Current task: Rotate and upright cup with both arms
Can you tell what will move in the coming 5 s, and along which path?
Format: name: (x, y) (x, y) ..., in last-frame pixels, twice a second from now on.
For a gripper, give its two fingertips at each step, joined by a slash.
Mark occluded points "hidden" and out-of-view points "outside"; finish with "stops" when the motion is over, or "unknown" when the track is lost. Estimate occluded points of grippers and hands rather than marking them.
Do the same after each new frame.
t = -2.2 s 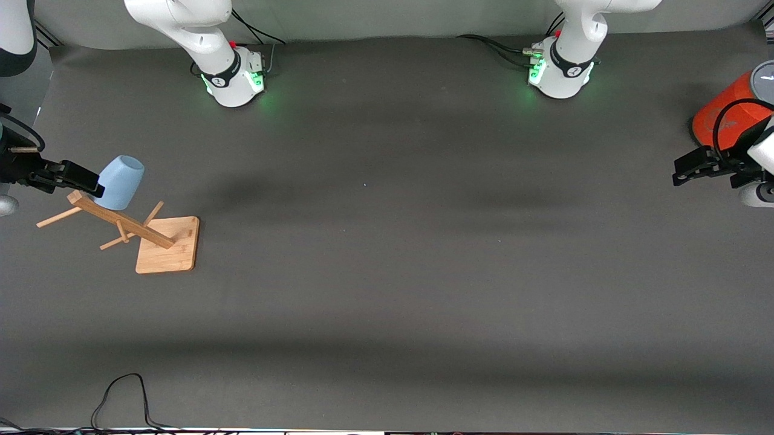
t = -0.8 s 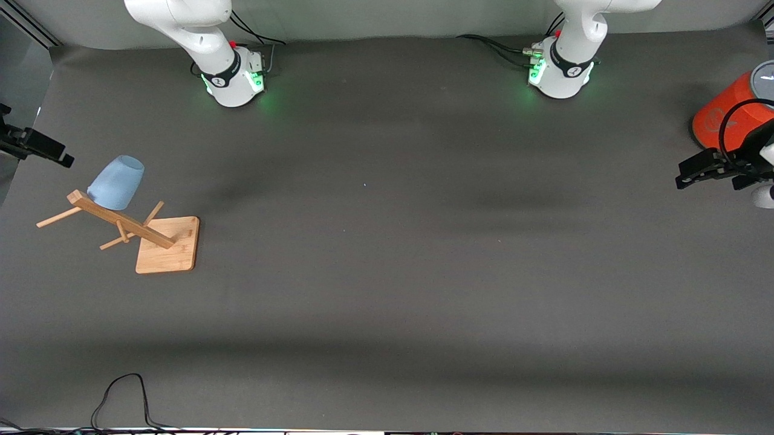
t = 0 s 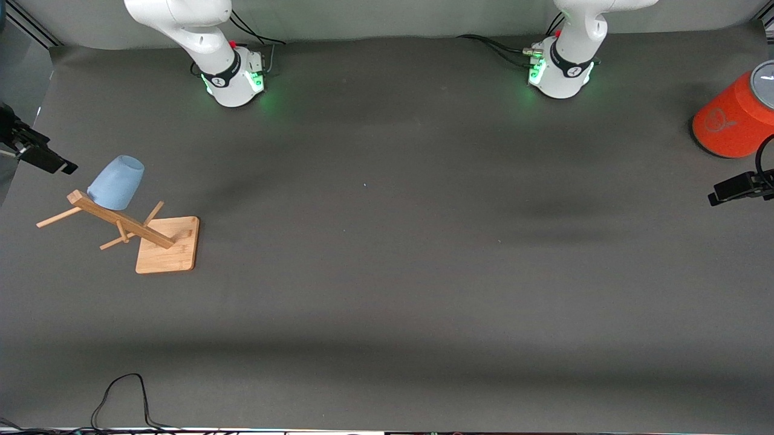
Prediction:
light blue cup: (118, 182) (118, 182) (118, 182) (118, 182) (127, 173) (159, 148) (190, 124) (272, 122) (354, 146) (401, 166) (407, 175)
robot's left gripper: (713, 201)/(763, 195) (713, 202)/(763, 197) (713, 203)/(763, 198) (713, 204)/(764, 199) (713, 204)/(764, 199) (713, 204)/(763, 199) (712, 204)/(762, 199) (708, 207)/(757, 202) (707, 208)/(756, 203) (704, 212)/(752, 207) (701, 212)/(749, 207)
robot's right gripper: (48, 145)/(73, 170) (86, 166)/(108, 189) (105, 174)/(125, 197) (109, 176)/(126, 195) (105, 172)/(122, 191) (112, 143)/(128, 163) (177, 116)/(191, 140) (264, 109)/(274, 137) (357, 133)/(362, 161) (403, 156)/(404, 181) (404, 165)/(402, 188)

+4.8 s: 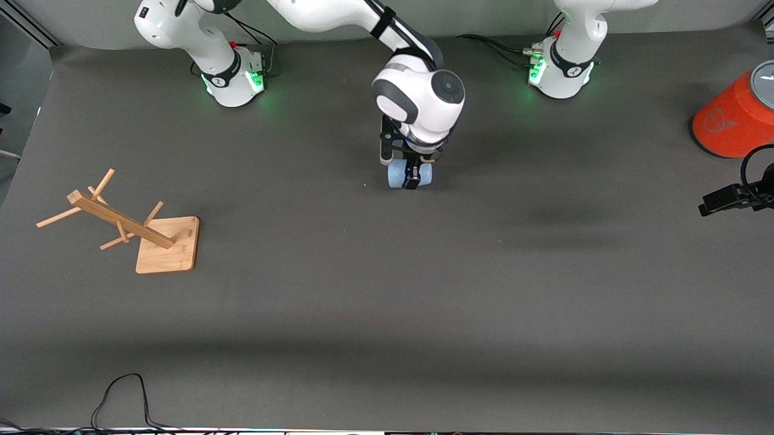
robot's left gripper: (703, 212)/(752, 207) (699, 213)/(747, 208) (691, 215)/(739, 211) (690, 216)/(737, 212) (633, 223)/(680, 219) (526, 209)/(570, 204) (436, 178)/(473, 168) (393, 177)/(421, 164) (388, 169)/(411, 157) (399, 169)/(408, 164) (403, 166)/(407, 165)
robot's right gripper: (405, 162)/(405, 186) (402, 166)/(401, 188) (403, 164)/(402, 191) (409, 158)/(408, 186) (360, 124)/(364, 161) (210, 122)/(231, 160) (101, 145)/(136, 172) (57, 172)/(100, 183) (44, 183)/(90, 188) stops

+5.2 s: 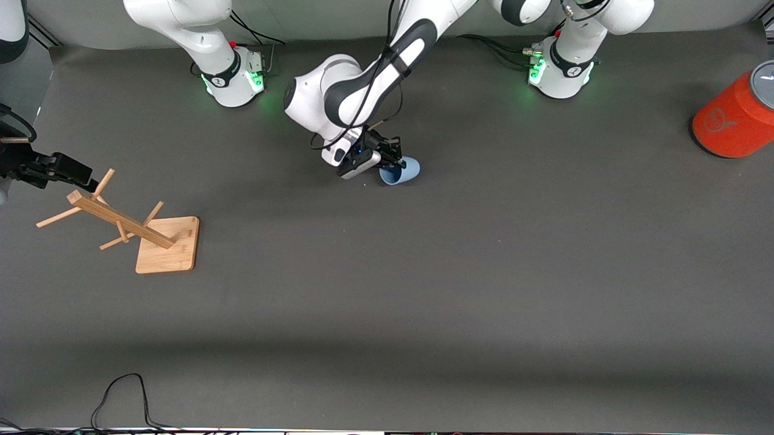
light blue cup: (400, 170) (395, 193) (401, 201) (410, 206) (405, 198) (402, 196) stops
robot's left gripper: (403, 166)/(404, 165) (406, 186)/(408, 185) (414, 191)/(416, 190) (421, 195)/(422, 194) (411, 185)/(412, 183) (409, 185)/(412, 182) (403, 193)/(417, 172) (406, 201)/(428, 176) (472, 189)/(512, 174) (587, 189)/(636, 183) (660, 167)/(713, 163)

